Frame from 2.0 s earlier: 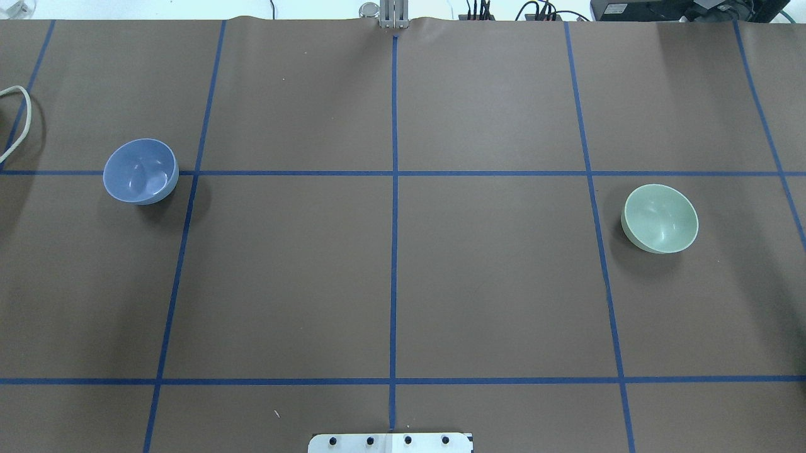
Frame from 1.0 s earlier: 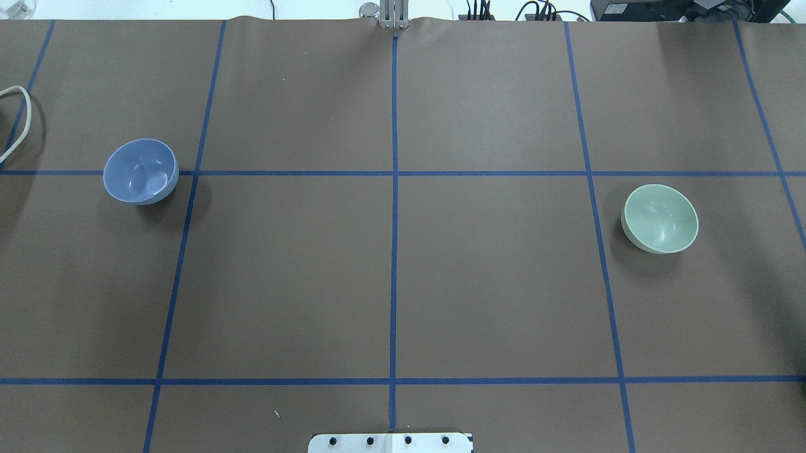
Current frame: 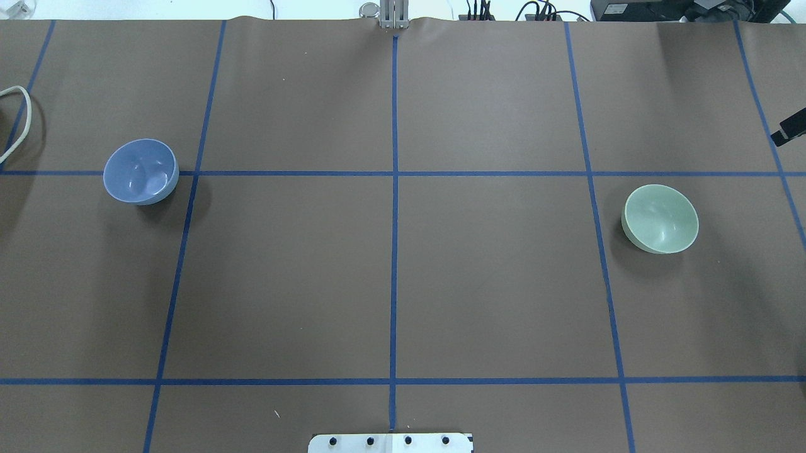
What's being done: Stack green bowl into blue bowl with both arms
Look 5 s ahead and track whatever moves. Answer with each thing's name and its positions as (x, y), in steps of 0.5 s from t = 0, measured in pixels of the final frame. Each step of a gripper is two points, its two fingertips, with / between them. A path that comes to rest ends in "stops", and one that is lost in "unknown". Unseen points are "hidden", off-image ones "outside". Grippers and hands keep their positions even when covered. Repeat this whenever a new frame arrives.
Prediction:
blue bowl: (141, 171) (141, 171) (141, 171) (159, 161) (185, 147) (282, 168) (357, 199) (395, 229) (399, 234) stops
robot's left gripper: outside (43, 153)/(84, 165) (96, 158)/(132, 168) (121, 162)/(131, 165) (151, 150)/(152, 150) (243, 159)/(245, 159) (343, 214)/(345, 214) (364, 234)/(366, 234) (351, 227)/(374, 226) (239, 161)/(289, 154) outside/(50, 124)
robot's right gripper: (781, 137)/outside (763, 139)/outside (762, 139)/outside (762, 139)/outside (762, 139)/outside (762, 139)/outside (763, 140)/outside (763, 140)/outside (762, 139)/outside (757, 139)/(804, 125) (725, 155)/(769, 143)

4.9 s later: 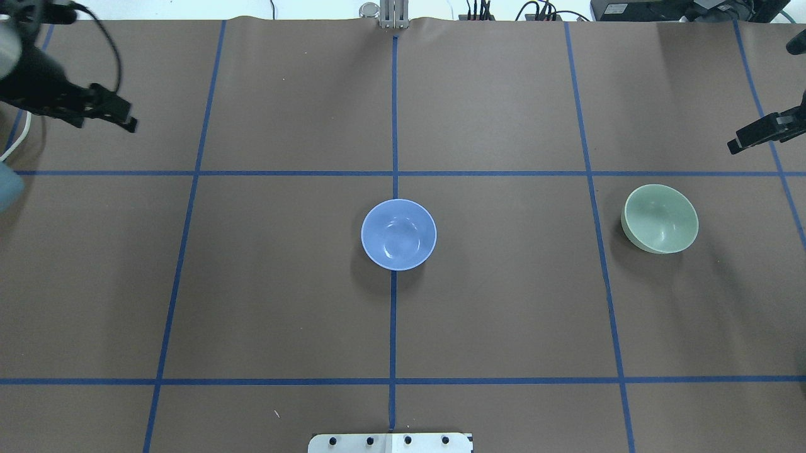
green bowl: (660, 219) (660, 219) (657, 219) (654, 220) (651, 220) (582, 190) (514, 160) (417, 195) (403, 218) (396, 228) (396, 231)
robot's left gripper: (75, 121)/(124, 126) outside outside outside outside outside stops
robot's right gripper: (733, 147)/(778, 135) (706, 174)/(749, 161) (682, 199)/(721, 184) (679, 209)/(697, 201) (681, 205)/(682, 205) (648, 177)/(650, 176) (546, 162)/(548, 163) (451, 202)/(453, 202) (438, 225)/(440, 225) (432, 229)/(435, 229) (433, 231)/(436, 231)

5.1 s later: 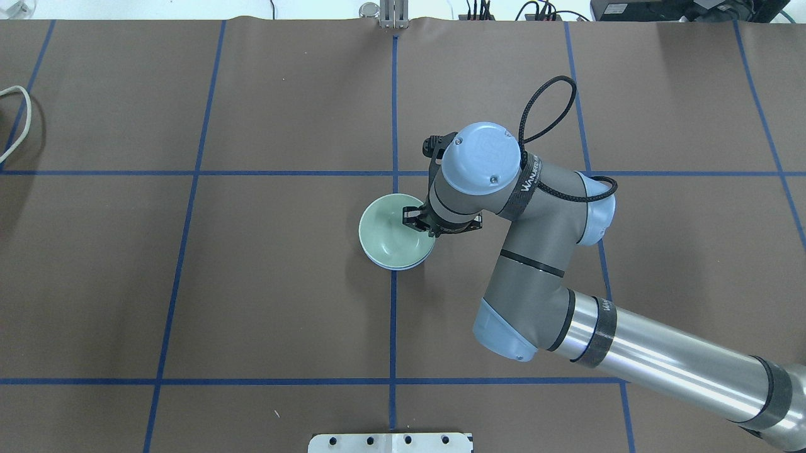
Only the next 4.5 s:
robot's right gripper: (434, 231)/(436, 231) (432, 231)/(436, 231) (430, 192)/(470, 196) (537, 115)/(587, 116) (709, 102)/(761, 93) outside outside outside stops

